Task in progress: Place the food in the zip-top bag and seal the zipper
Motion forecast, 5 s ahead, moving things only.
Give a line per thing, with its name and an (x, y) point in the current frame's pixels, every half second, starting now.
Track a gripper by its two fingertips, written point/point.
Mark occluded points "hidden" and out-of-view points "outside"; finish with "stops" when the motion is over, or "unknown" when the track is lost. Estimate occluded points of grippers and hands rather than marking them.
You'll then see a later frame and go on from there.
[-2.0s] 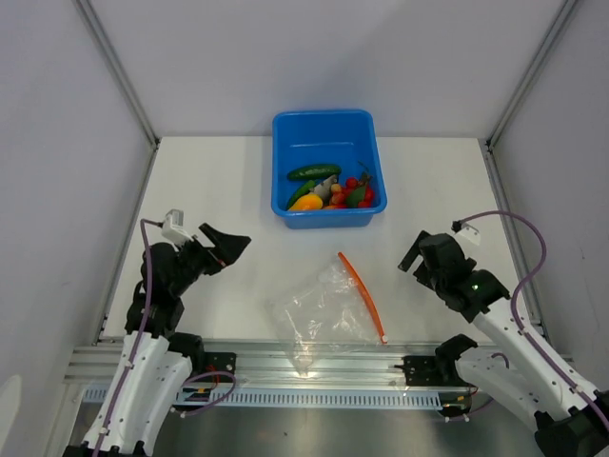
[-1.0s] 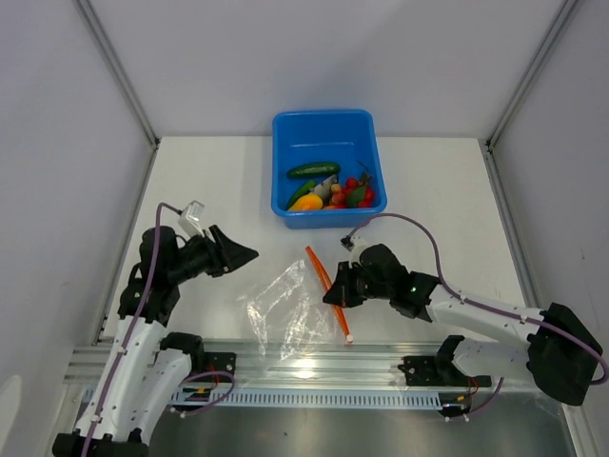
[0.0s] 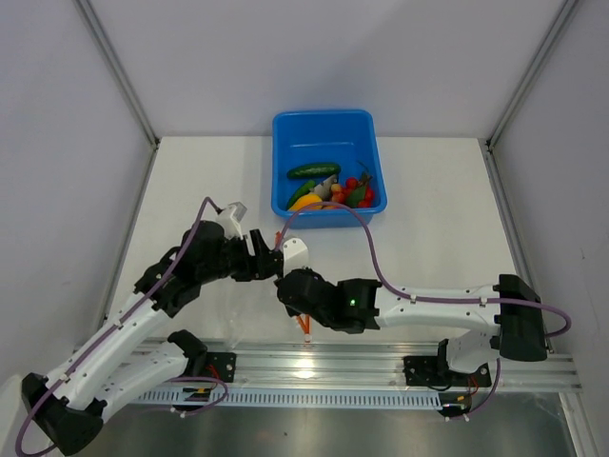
clear zip-top bag with orange zipper: (262, 296) (262, 297) (266, 298) (279, 296) (278, 295) (272, 292) (279, 272) (283, 285) (275, 300) (270, 291) (276, 283)
robot's left gripper: (266, 266)/(285, 264) (276, 266)/(285, 266) (282, 266)/(282, 266) (283, 268)/(283, 268) (284, 268)/(285, 268) (279, 273)/(281, 274) (259, 263)/(259, 263) (267, 278)/(267, 278) (268, 281)/(268, 281) (267, 272)/(267, 272) (278, 265)/(278, 265)
robot's right gripper: (283, 291)/(283, 291) (280, 290)/(280, 290) (286, 292)/(304, 283) (312, 288)/(329, 282) (290, 289)/(290, 289) (282, 284)/(282, 284) (317, 275)/(317, 275) (302, 282)/(302, 282) (279, 271)/(311, 266) (353, 178)/(383, 187) (347, 178)/(373, 186)

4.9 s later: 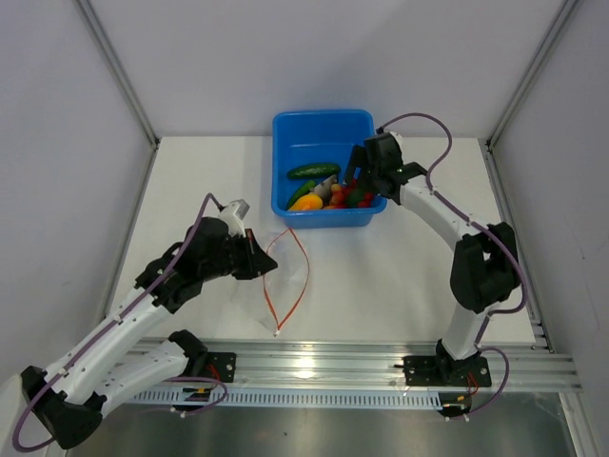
clear zip-top bag with orange zipper: (277, 284) (275, 283) (266, 283) (270, 286) (276, 289) (281, 292) (291, 290) (302, 286) stops
red fruit cluster with green leaves: (352, 193) (352, 193) (350, 194) (348, 179) (346, 199) (335, 249) (324, 273) (320, 279) (311, 277) (296, 293) (293, 300)
robot's left gripper: (276, 264)/(276, 264) (279, 263)/(279, 263) (265, 261)/(265, 261) (275, 267)/(275, 267) (282, 267)/(282, 267) (295, 272)/(295, 272) (299, 269)/(299, 269) (299, 266)/(299, 266) (301, 269)/(301, 269) (300, 268)/(300, 268) (304, 264)/(304, 264)
robot's right gripper: (347, 180)/(374, 188) (347, 173)/(371, 180) (351, 179)/(363, 182) (355, 164)/(355, 164) (353, 164)/(353, 164) (334, 228)/(334, 228) (312, 256)/(312, 256) (325, 258)/(325, 258) (314, 246)/(314, 246) (299, 258)/(327, 257) (332, 250)/(352, 250)

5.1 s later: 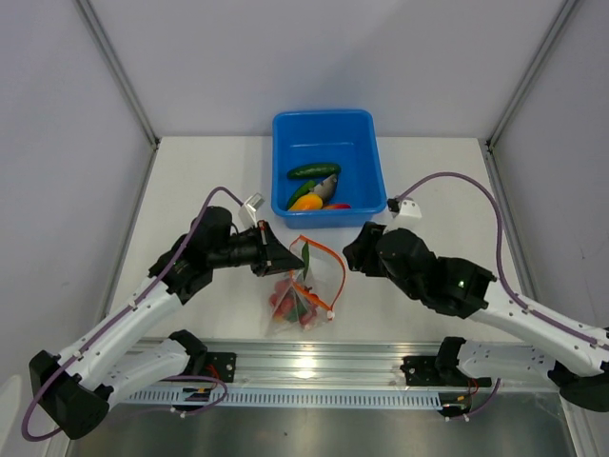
clear zip-top bag with orange zipper: (304, 287) (303, 288) (300, 290) (295, 260) (280, 267) (263, 276) (255, 274) stops
red fruit cluster with green leaves: (293, 301) (292, 301) (291, 302) (304, 268) (291, 282) (274, 294) (264, 291) stops
robot's left gripper: (304, 264)/(304, 264) (304, 265)/(304, 265) (303, 270)/(303, 270) (272, 260)/(272, 260) (265, 284)/(265, 284) (241, 268)/(241, 268) (234, 265)/(234, 265) (231, 267)/(231, 267) (240, 265)/(240, 265) (244, 261)/(244, 261) (245, 260)/(245, 260)
robot's right gripper: (344, 250)/(361, 251) (334, 269)/(341, 269) (334, 271)/(334, 271) (310, 225)/(310, 225) (301, 253)/(301, 253) (281, 221)/(307, 213) (304, 169)/(329, 158) (317, 172)/(334, 151) (318, 184)/(331, 163) (317, 182)/(330, 161) (317, 181)/(324, 168)

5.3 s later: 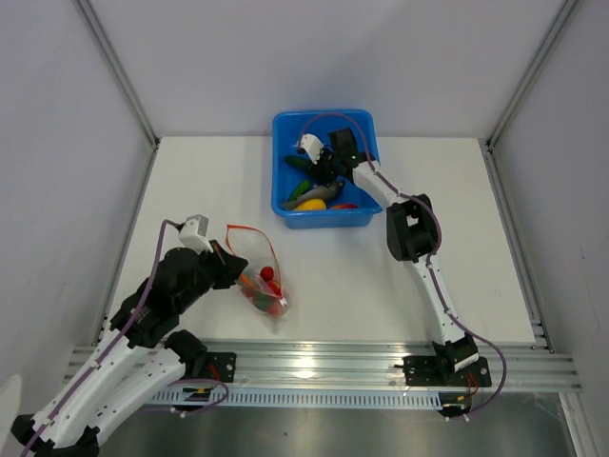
clear zip-top bag with orange zipper: (258, 272) (264, 275) (271, 280) (275, 282) (275, 278) (277, 279) (278, 280) (272, 277) stops
green cucumber: (309, 167) (315, 165) (308, 127) (275, 210) (282, 264) (284, 273) (279, 274) (273, 274) (269, 276) (274, 275) (274, 275)
robot's left gripper: (246, 260)/(246, 260) (253, 264)/(253, 264) (263, 274)/(263, 274) (263, 271)/(263, 271) (260, 267)/(260, 267) (261, 268)/(261, 268) (261, 270)/(261, 270) (251, 269)/(251, 269) (250, 268)/(250, 268) (256, 269)/(256, 269) (256, 269)/(256, 269)
robot's right gripper: (317, 180)/(323, 170) (323, 174)/(329, 164) (320, 131)/(331, 122) (270, 237)/(284, 229) (292, 282)/(308, 279) (274, 285)/(290, 283) (265, 276)/(296, 264) (310, 178)/(346, 166) (323, 169)/(347, 152) (321, 194)/(337, 175) (325, 202)/(339, 187)

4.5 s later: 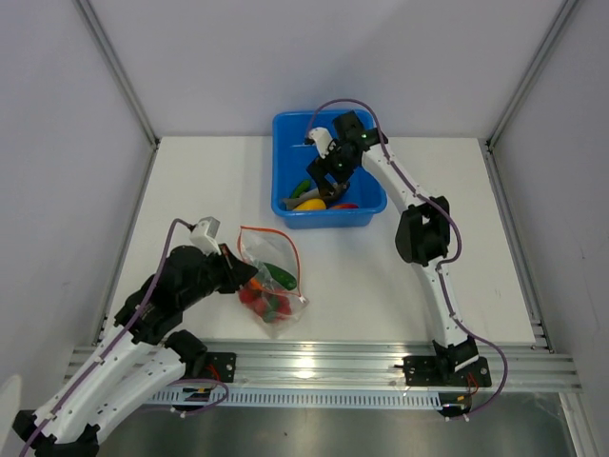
clear zip-top bag with orange zipper: (270, 280) (270, 280) (270, 280) (270, 280) (270, 280) (270, 280) (272, 280) (275, 281) (280, 287) (282, 284) (286, 284)
red fruit cluster with green leaves: (265, 299) (265, 299) (265, 299) (265, 299) (265, 299) (265, 299) (265, 300) (265, 301) (272, 304) stops
grey toy fish: (320, 193) (319, 193) (317, 191) (318, 184) (319, 176) (319, 174) (307, 140) (285, 192) (286, 247) (301, 273) (303, 281)
robot's left gripper: (256, 269)/(256, 269) (256, 269)/(256, 269) (256, 270)/(256, 270) (256, 271)/(256, 271) (256, 271)/(256, 271) (256, 271)/(256, 271) (259, 274)/(259, 274) (261, 271)/(261, 271) (270, 272)/(270, 272) (269, 270)/(269, 270) (275, 271)/(275, 271)
robot's right gripper: (322, 195)/(337, 177) (325, 202)/(339, 187) (327, 198)/(340, 185) (330, 198)/(346, 184) (336, 190)/(345, 182) (334, 191)/(341, 184) (329, 164)/(339, 158) (289, 228)/(301, 222) (304, 284)/(318, 283) (312, 308)/(326, 308) (323, 315)/(336, 314)

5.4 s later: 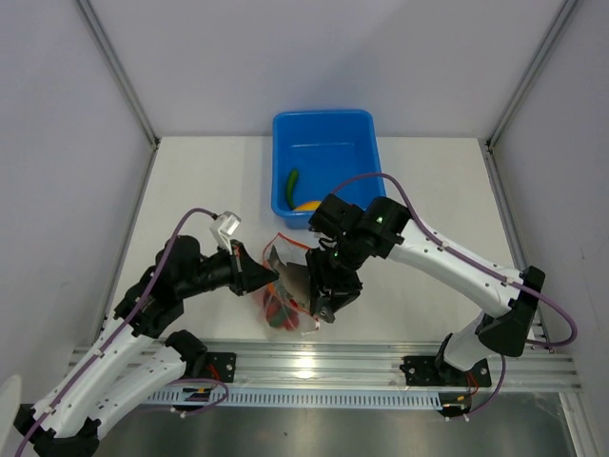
clear zip-top bag with orange zipper: (289, 286) (288, 281) (280, 280) (270, 278) (267, 289) (272, 292) (274, 291) (271, 287) (297, 314) (282, 302) (264, 285)
red fruit cluster with green leaves: (280, 308) (283, 304) (276, 303) (270, 302) (269, 312) (268, 314) (265, 312) (260, 306) (292, 336) (279, 325) (260, 308)
green cucumber: (282, 286) (280, 283) (268, 285) (254, 288) (252, 298) hidden hidden hidden (308, 310) (286, 293) (264, 275)
grey toy fish: (300, 284) (291, 271) (286, 265) (281, 259) (283, 265) (290, 279) (290, 285) (283, 283) (294, 305) (277, 294) (257, 279)
robot's left gripper: (278, 274)/(278, 274) (280, 274)/(280, 274) (282, 276)/(282, 276) (285, 280)/(285, 280) (284, 281)/(284, 281) (278, 279)/(278, 279) (276, 280)/(276, 280) (281, 286)/(281, 286) (282, 287)/(282, 287) (279, 280)/(279, 280) (254, 261)/(254, 261)
robot's right gripper: (313, 313)/(327, 312) (298, 295)/(312, 296) (296, 279)/(308, 274) (299, 273)/(310, 266) (304, 281)/(314, 272) (304, 297)/(314, 287) (318, 315)/(328, 306) (291, 297)/(302, 290) (285, 291)/(307, 280) (339, 259)/(360, 254) (330, 204)/(352, 198)

